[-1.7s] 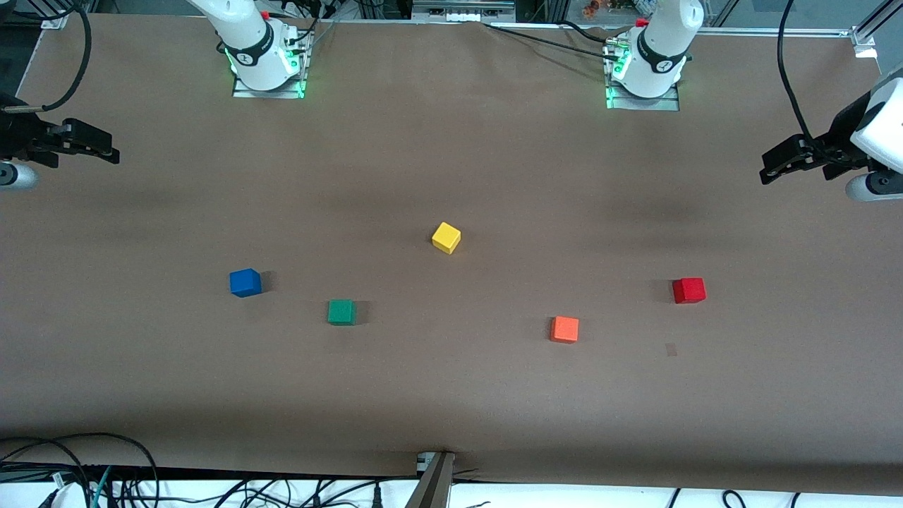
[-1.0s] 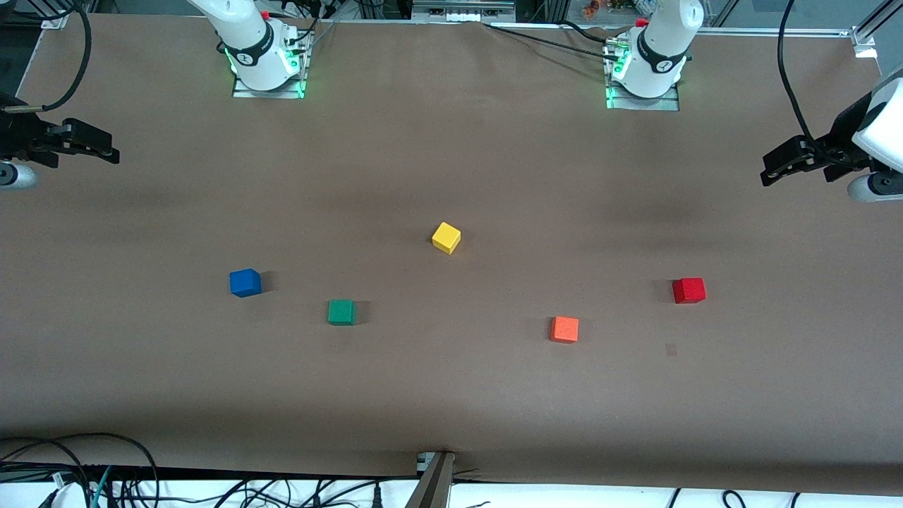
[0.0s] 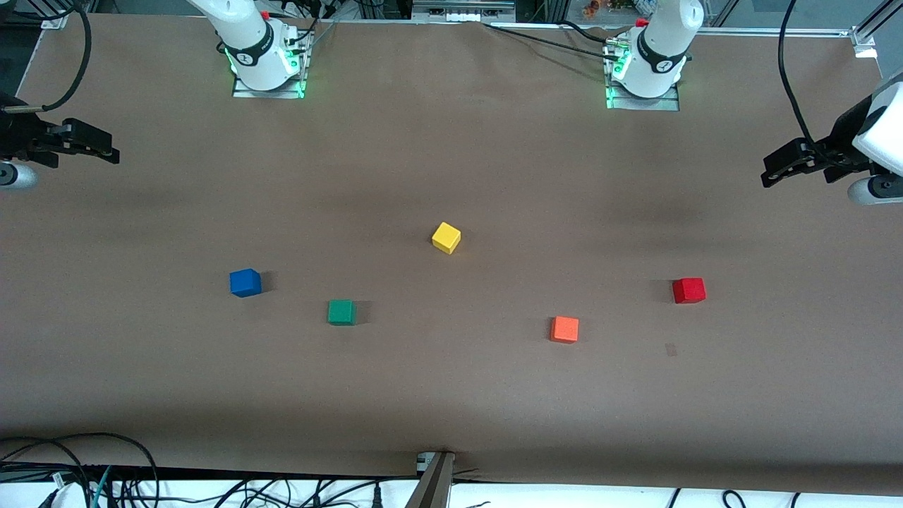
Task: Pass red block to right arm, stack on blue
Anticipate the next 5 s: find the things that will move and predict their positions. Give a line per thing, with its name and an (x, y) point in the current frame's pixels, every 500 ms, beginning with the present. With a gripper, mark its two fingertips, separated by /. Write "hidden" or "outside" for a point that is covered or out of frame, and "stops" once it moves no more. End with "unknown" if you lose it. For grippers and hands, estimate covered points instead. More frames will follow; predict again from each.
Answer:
robot's left gripper: (765, 180)/(823, 176) (748, 185)/(804, 182) (808, 137)/(878, 133) outside outside outside outside (895, 252)/outside (831, 262)/(848, 299) (782, 272)/(794, 309) (733, 273)/(740, 309)

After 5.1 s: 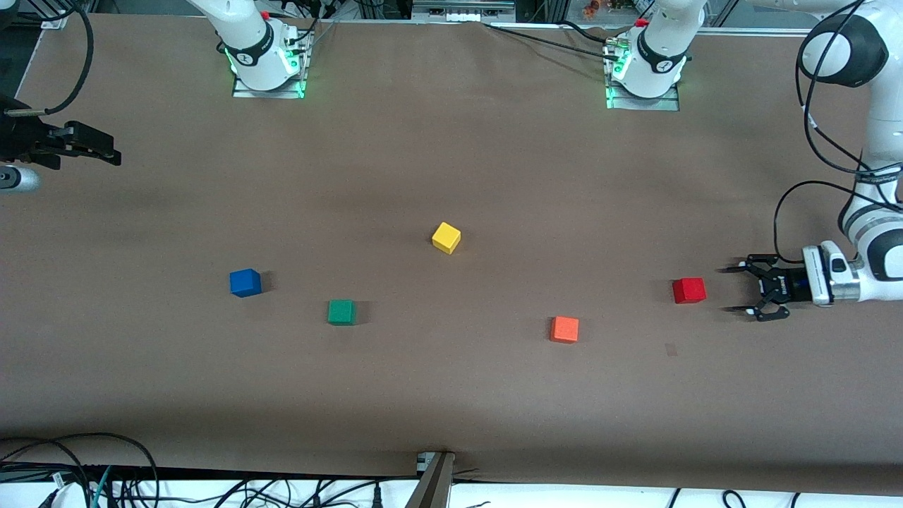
red block: (689, 289) (689, 289) (688, 289) (676, 291) (629, 291) (559, 286) (493, 281) (439, 276) (384, 272) (359, 265) (343, 258)
robot's left gripper: (727, 273)/(733, 308) (701, 273)/(705, 308) (694, 274)/(696, 308) (685, 280)/(687, 301) (636, 283)/(636, 306) (563, 275)/(560, 299) (487, 268)/(484, 294) (423, 255)/(421, 283) (383, 259)/(386, 287) (344, 246)/(350, 274) (341, 244)/(347, 272)
robot's right gripper: (61, 164)/(117, 160) (61, 164)/(117, 160) (61, 164)/(117, 160) (61, 164)/(117, 160) (61, 164)/(117, 160) (63, 166)/(118, 162) (115, 181)/(162, 172) (186, 204)/(212, 193) (241, 224)/(251, 214) (304, 250)/(312, 245) (314, 262)/(323, 256)

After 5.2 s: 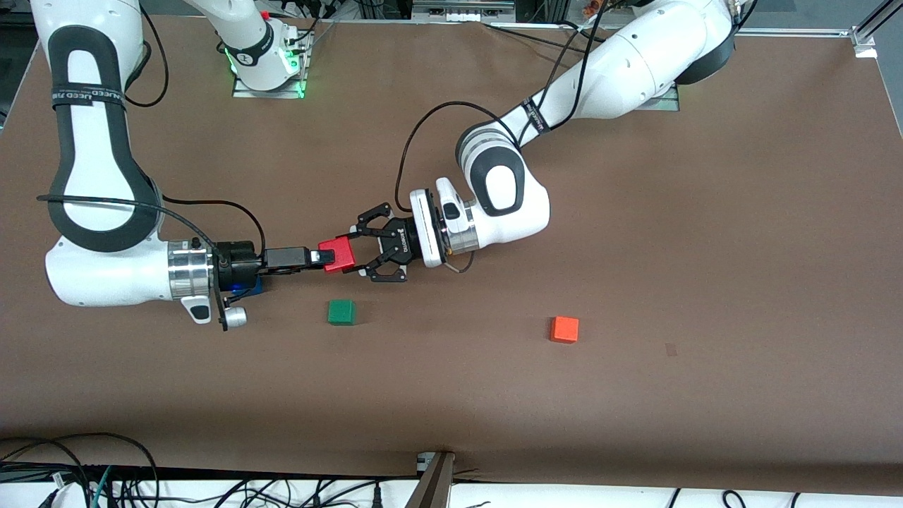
red block: (336, 254) (335, 254) (335, 253) (332, 254) (319, 265) (274, 275) (228, 281) (222, 281) (227, 281) stops
robot's left gripper: (339, 242)/(345, 270) (338, 242)/(344, 270) (337, 240)/(343, 269) (338, 231)/(349, 276) (374, 263)/(388, 311) (486, 295)/(492, 344) (646, 288)/(646, 330) (751, 260)/(741, 298) (861, 238)/(848, 284) outside (889, 127)/outside
robot's right gripper: (324, 261)/(335, 255) (328, 262)/(338, 257) (334, 261)/(341, 257) (334, 261)/(341, 257) (316, 268)/(327, 264) (261, 278)/(281, 272) (209, 289)/(234, 282) (209, 286)/(233, 281) (214, 286)/(237, 279) stops

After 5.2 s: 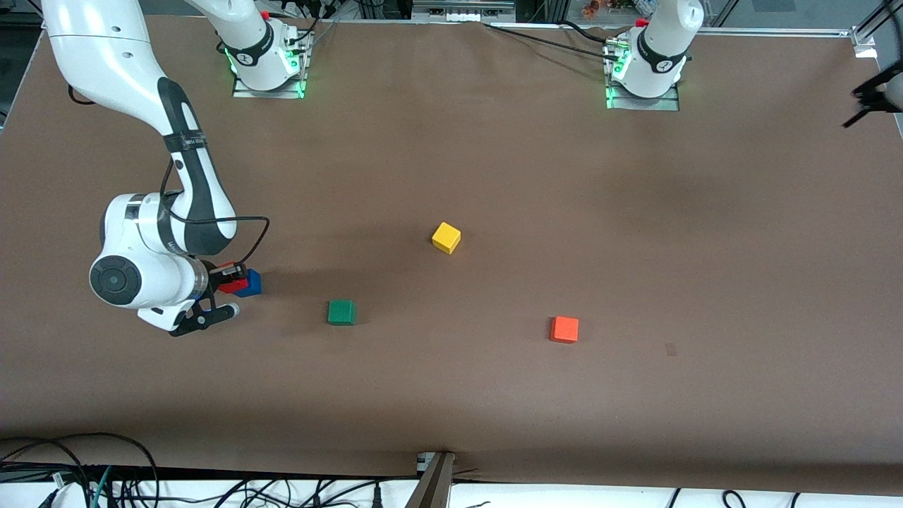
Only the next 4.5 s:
robot's left gripper: (851, 126)/outside (769, 168)/(828, 199) (761, 209)/(823, 215) (784, 199)/(843, 196) (794, 181)/(857, 179) (791, 176)/(853, 175) (765, 164)/(825, 167) (771, 173)/(829, 174) (776, 182)/(837, 183) (756, 181)/(815, 184)
robot's right gripper: (218, 283)/(241, 275) (219, 282)/(242, 275) (221, 281)/(244, 275) (219, 281)/(246, 273) (200, 292)/(241, 281) (153, 278)/(201, 265) (110, 230)/(163, 217) (105, 186)/(160, 179) (58, 153)/(116, 148) (55, 145)/(112, 139)

